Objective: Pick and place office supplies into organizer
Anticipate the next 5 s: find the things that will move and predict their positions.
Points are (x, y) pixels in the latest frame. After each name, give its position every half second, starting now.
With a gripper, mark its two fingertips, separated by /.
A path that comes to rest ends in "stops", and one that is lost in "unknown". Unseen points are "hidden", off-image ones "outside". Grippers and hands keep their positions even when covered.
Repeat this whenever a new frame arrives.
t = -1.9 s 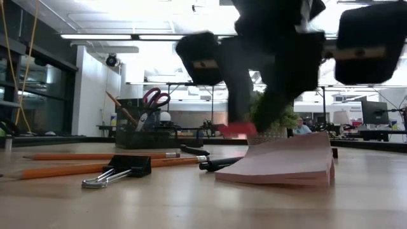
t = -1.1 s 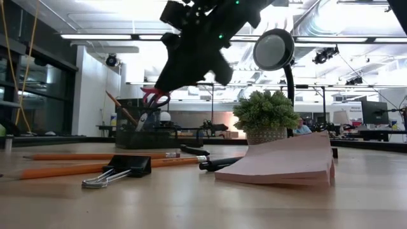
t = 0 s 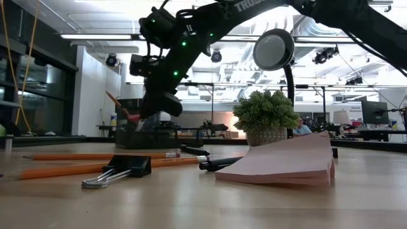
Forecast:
pink eraser: (135, 118) (158, 142) stops
black pen: (195, 151) (195, 151) (195, 151) (195, 151) (195, 151) (195, 151) (195, 151) (200, 151) (195, 142) (161, 103) (135, 70)
robot's right gripper: (139, 117)/(139, 113) (148, 121)/(147, 114) (155, 103)/(156, 99) (195, 121)/(204, 121) (181, 123)/(192, 125) (175, 139)/(187, 141) (177, 149)/(189, 150) (180, 153)/(185, 153) (177, 150)/(179, 150) (140, 88)/(142, 89) (125, 40)/(126, 41)

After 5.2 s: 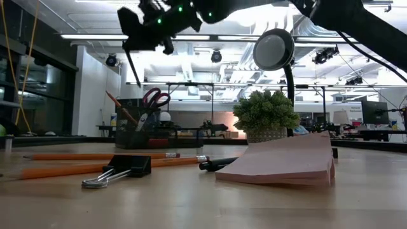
black pen: (133, 67) (134, 102) (142, 121) stops
robot's right gripper: (124, 46)/(125, 46) (125, 77)/(127, 78) (119, 70)/(126, 73) (133, 30)/(136, 36) (186, 76)/(182, 82) (215, 121)/(205, 125) (233, 156)/(222, 158) (227, 154)/(216, 156) (230, 150)/(219, 152) (220, 146)/(211, 148) (219, 163)/(210, 164)

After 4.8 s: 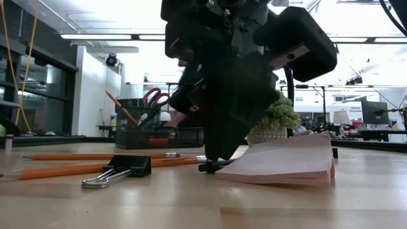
black pen: (233, 165) (241, 165) (240, 166) (222, 138) (196, 105) (153, 66) (138, 65) (128, 79) (127, 86) (125, 98) (127, 109)
pink sticky note pad: (281, 162) (300, 163) stops
robot's right gripper: (222, 160)/(212, 161) (223, 174)/(213, 176) (216, 174)/(214, 174) (214, 163)/(212, 163) (159, 99)/(159, 99) (125, 44)/(125, 44) (126, 41)/(127, 41) (118, 59)/(118, 60) (120, 62)/(121, 63) (116, 61)/(117, 63) (115, 64)/(117, 65)

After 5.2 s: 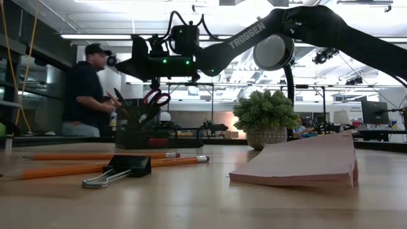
robot's right gripper: (115, 63)/(117, 65) (114, 65)/(115, 68) (118, 27)/(119, 30) (232, 70)/(232, 72) (317, 102)/(317, 102) (330, 124)/(331, 124) (321, 140)/(334, 141) (320, 154)/(335, 154) (319, 156)/(334, 156) (323, 149)/(337, 148) (320, 150)/(334, 150)

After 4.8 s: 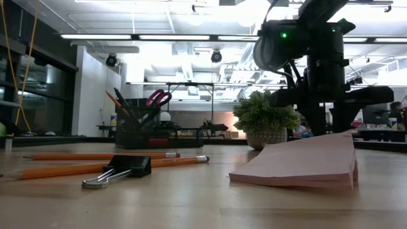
black binder clip: hidden hidden hidden (279, 128) (213, 81) (190, 71) (176, 86) (161, 99) (148, 112) hidden hidden
robot's right gripper: (322, 149)/(336, 149) (318, 159)/(332, 158) (318, 161)/(319, 161) (276, 135)/(276, 135) (204, 80)/(204, 80) (181, 61)/(181, 61) (166, 86)/(166, 86) (154, 90)/(154, 90) (135, 97)/(135, 97) (140, 115)/(140, 115) (141, 124)/(141, 124)

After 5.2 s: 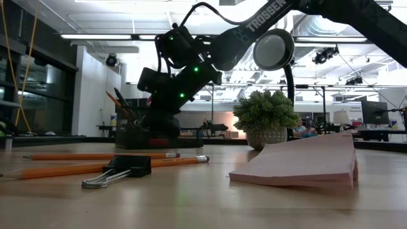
robot's right gripper: (140, 125)/(140, 125) (142, 126)/(143, 119) (147, 87)/(147, 87) (174, 88)/(172, 93) (154, 66)/(166, 76) (137, 26)/(143, 31) (124, 103)/(124, 103) (124, 142)/(129, 144) (110, 148)/(135, 156) (122, 166)/(148, 173) (140, 169)/(163, 174)

